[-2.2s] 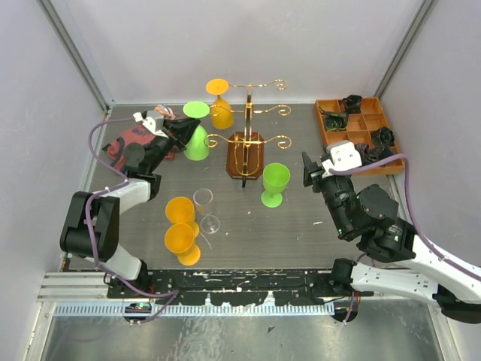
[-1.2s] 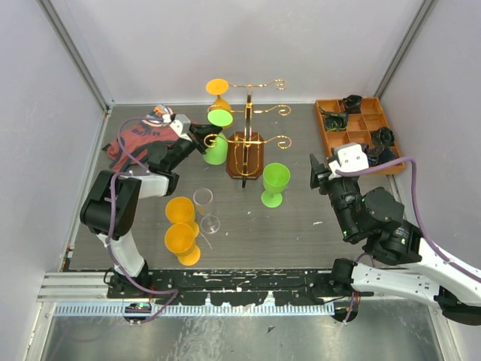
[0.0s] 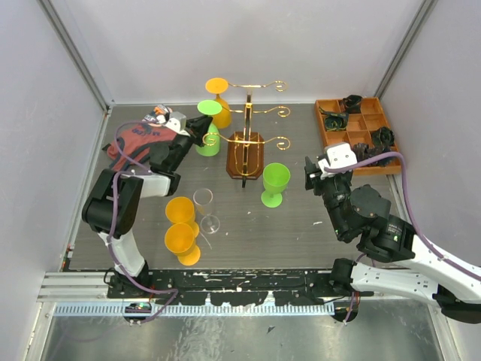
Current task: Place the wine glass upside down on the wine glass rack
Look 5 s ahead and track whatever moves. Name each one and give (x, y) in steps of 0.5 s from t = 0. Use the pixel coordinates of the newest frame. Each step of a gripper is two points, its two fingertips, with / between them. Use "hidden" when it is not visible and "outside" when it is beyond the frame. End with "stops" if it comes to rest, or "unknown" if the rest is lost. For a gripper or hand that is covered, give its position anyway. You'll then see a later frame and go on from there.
green plastic wine glass: (274, 184) (274, 184) (274, 184) (274, 184) (274, 184) (274, 184) (274, 184) (274, 184) (280, 188) (310, 180) (337, 113)
robot's left gripper: (208, 115)/(209, 115) (209, 115)/(217, 119) (187, 114)/(204, 120) (157, 107)/(178, 108) (147, 117)/(169, 118) (149, 120)/(170, 120) (150, 120)/(172, 120) (149, 120)/(171, 120) (147, 120)/(170, 120) (146, 112)/(169, 112) (158, 104)/(176, 100)
robot's right gripper: (304, 157)/(324, 151) (303, 158)/(326, 151) (302, 158)/(326, 151) (284, 175)/(306, 169) (282, 185)/(308, 183) (270, 183)/(295, 180) (281, 172)/(302, 173) (280, 176)/(299, 177) (288, 180)/(293, 180) (326, 173)/(327, 174) (361, 105)/(362, 105)

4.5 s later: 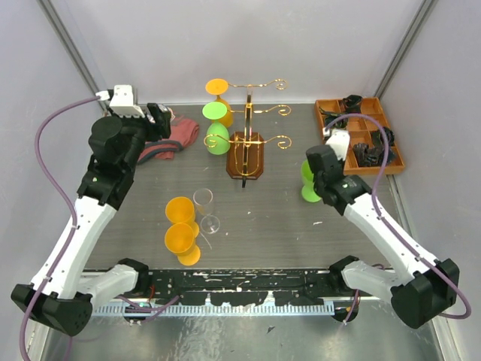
green plastic wine glass: (313, 179) (340, 107) (251, 101) (217, 112) (186, 123) (181, 122) (181, 126) (177, 117) (164, 116) (161, 138) (175, 150)
robot's left gripper: (147, 111)/(169, 111) (159, 103)/(176, 99) (169, 94)/(172, 79) (174, 105)/(168, 90) (179, 111)/(172, 97) (182, 117)/(176, 103) (182, 111)/(178, 103) (180, 97)/(180, 97) (152, 88)/(152, 88) (159, 118)/(159, 118) (177, 128)/(177, 129)
robot's right gripper: (329, 171)/(329, 171) (360, 102)/(361, 102) (269, 92)/(270, 92) (226, 104)/(227, 104) (200, 119)/(201, 118) (195, 119)/(196, 119) (195, 123)/(196, 122) (203, 129)/(208, 125) (236, 143)/(257, 130) (261, 154)/(283, 143) (273, 158)/(295, 148)

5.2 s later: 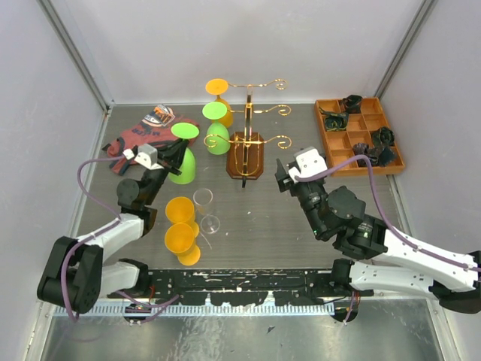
green plastic wine glass: (183, 156) (192, 160) (203, 167) (205, 163) (206, 159) (205, 157) (201, 161) (206, 163) (206, 163) (207, 158) (206, 157)
robot's left gripper: (184, 137)/(185, 137) (195, 142)/(195, 142) (208, 151)/(209, 151) (216, 147)/(216, 147) (214, 142)/(214, 142) (206, 138)/(207, 138) (203, 142)/(204, 142) (198, 141)/(210, 146) (176, 142)/(195, 149) (150, 147)/(170, 147) (136, 154)/(159, 153)
robot's right gripper: (278, 159)/(300, 149) (284, 161)/(305, 152) (286, 161)/(307, 152) (289, 161)/(311, 153) (290, 161)/(312, 153) (290, 162)/(313, 153) (288, 162)/(312, 154) (284, 164)/(309, 154) (283, 165)/(308, 155) (258, 167)/(281, 155) (241, 180)/(263, 168)

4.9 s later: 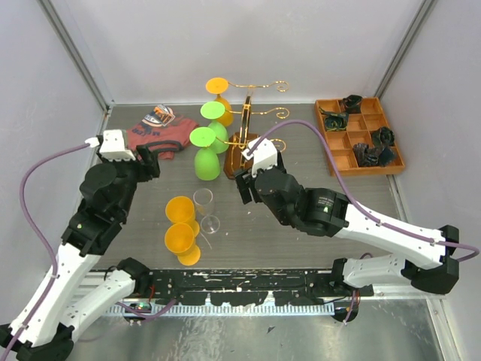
clear wine glass: (206, 209) (206, 209) (206, 209) (206, 208) (207, 208) (211, 196) (219, 161) (230, 108) (216, 97) (203, 87) (205, 89)
robot's left gripper: (134, 151)/(157, 150) (165, 175)/(182, 178) (180, 183)/(194, 187) (189, 186)/(201, 190) (195, 188)/(196, 188) (199, 184)/(199, 184) (188, 146)/(189, 146) (201, 98)/(201, 99) (186, 97)/(186, 97) (166, 102)/(166, 102) (171, 102)/(171, 102)
robot's right gripper: (241, 179)/(263, 168) (245, 183)/(269, 174) (247, 185)/(271, 177) (249, 186)/(273, 178) (251, 186)/(274, 178) (257, 184)/(281, 177) (276, 169)/(298, 167) (231, 166)/(249, 160) (229, 138)/(243, 130) (237, 94)/(245, 94) (225, 90)/(226, 89)

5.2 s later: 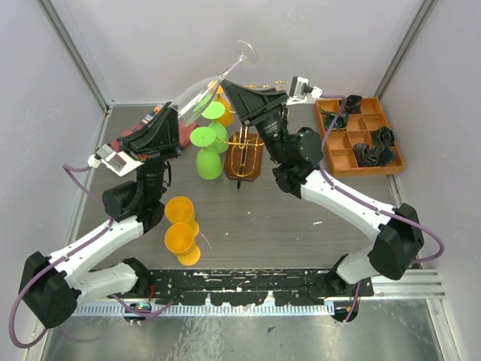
clear wine glass: (207, 90) (211, 91) (211, 89) (218, 85) (245, 80) (306, 87) (327, 106) (311, 110) (290, 114) (282, 113) (278, 111)
robot's left gripper: (172, 102)/(172, 103) (174, 103)/(174, 104) (175, 103)/(175, 104) (180, 110)/(184, 112) (170, 117)/(187, 124) (154, 98)/(174, 99) (155, 103)/(174, 103) (162, 103)/(180, 103) stops
robot's right gripper: (223, 81)/(223, 80) (222, 77)/(221, 76) (222, 74)/(222, 74) (222, 70)/(222, 70) (258, 57)/(260, 57) (331, 49)/(333, 49) (332, 94)/(334, 94) (312, 102)/(313, 102) (286, 112)/(288, 111) (283, 105)/(284, 104) (275, 105)/(276, 105)

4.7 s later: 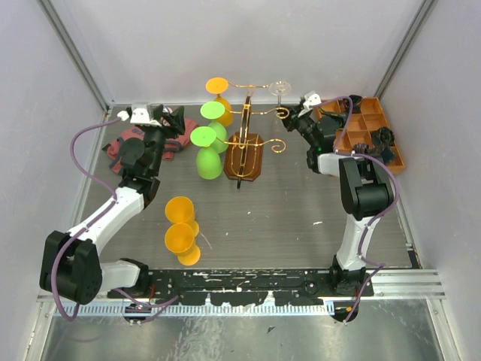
robot's right gripper: (278, 107)/(279, 106) (276, 103)/(278, 102) (275, 103)/(276, 102) (265, 109)/(267, 108) (267, 105)/(268, 104) (271, 101)/(272, 100) (274, 98)/(276, 97) (283, 103)/(285, 102) (286, 104)/(288, 104) (289, 97)/(290, 96) (286, 104)/(288, 103)

